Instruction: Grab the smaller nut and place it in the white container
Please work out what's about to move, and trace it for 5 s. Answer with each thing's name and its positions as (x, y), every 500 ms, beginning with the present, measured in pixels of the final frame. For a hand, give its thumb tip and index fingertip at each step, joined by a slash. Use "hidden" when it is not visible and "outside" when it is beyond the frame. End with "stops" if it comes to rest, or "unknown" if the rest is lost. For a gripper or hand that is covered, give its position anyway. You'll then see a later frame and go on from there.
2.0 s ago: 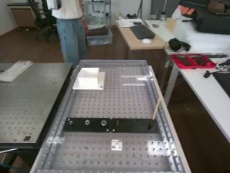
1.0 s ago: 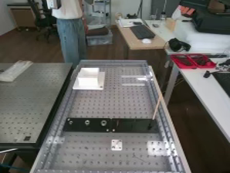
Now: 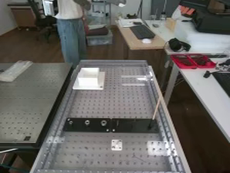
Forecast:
five-fingered robot hand: outside (106, 15)/(129, 7) (92, 56)/(112, 50) (80, 90)/(99, 87) (72, 111)/(88, 110) (68, 121)/(76, 121) (67, 122)/(72, 120) (68, 122)/(73, 121) stops
human hand in black glove on the left: outside outside outside (69, 9)/(74, 8) (68, 15)/(72, 15) (66, 18)/(70, 18) (66, 20)/(70, 20) (67, 21)/(70, 22) (67, 23)/(71, 23) stops

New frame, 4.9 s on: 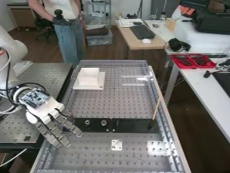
five-fingered robot hand: (69, 123)/(73, 122) (69, 123)/(73, 122) (69, 123)/(73, 122) (69, 123)/(73, 122) (69, 123)/(74, 122) (69, 123)/(74, 122) (70, 119)/(74, 117) (75, 100)/(80, 98) (86, 74)/(91, 71) (90, 68)/(95, 65) (90, 68)/(95, 66)
human hand in black glove on the left: (68, 24)/(72, 24) (68, 24)/(72, 24) (69, 24)/(72, 25) (69, 24)/(72, 25) (69, 25)/(72, 25) (69, 25)/(73, 26) (70, 21)/(73, 21) (73, 13)/(76, 12) (74, 10)/(78, 9) (75, 11)/(79, 11) (75, 14)/(79, 13)

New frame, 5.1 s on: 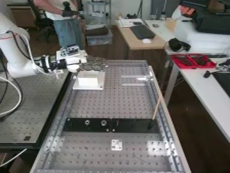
five-fingered robot hand: (90, 68)/(95, 66) (91, 71)/(96, 69) (91, 71)/(97, 68) (90, 71)/(100, 68) (90, 71)/(103, 67) (89, 72)/(106, 67) (91, 63)/(109, 57) (94, 51)/(114, 44) (116, 51)/(142, 44) (125, 71)/(155, 66) (130, 66)/(157, 61)
human hand in black glove on the left: (75, 14)/(79, 13) (76, 14)/(79, 14) (76, 14)/(80, 14) (75, 14)/(80, 13) (75, 14)/(80, 13) (74, 14)/(79, 12) (74, 3)/(79, 1) outside outside outside outside
bare human hand on the right: (83, 29)/(84, 32) (83, 29)/(84, 32) (83, 29)/(84, 32) (83, 29)/(84, 32) (84, 29)/(84, 32) (84, 29)/(84, 32) (86, 30)/(88, 33) (122, 28)/(128, 29) (142, 30)/(148, 29) (136, 35)/(143, 32) (136, 35)/(144, 32)

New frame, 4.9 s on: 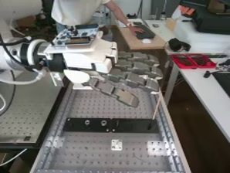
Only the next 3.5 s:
five-fingered robot hand: (130, 67)/(157, 61) (129, 65)/(156, 60) (128, 62)/(156, 57) (128, 60)/(156, 55) (129, 59)/(156, 53) (129, 58)/(157, 52) (127, 55)/(156, 49) (121, 41)/(148, 34)
bare human hand on the right: (136, 35)/(144, 32) (136, 35)/(144, 32) (136, 35)/(143, 32) (136, 35)/(143, 32) (136, 35)/(143, 32) (133, 32)/(139, 29) (121, 28)/(125, 29) outside

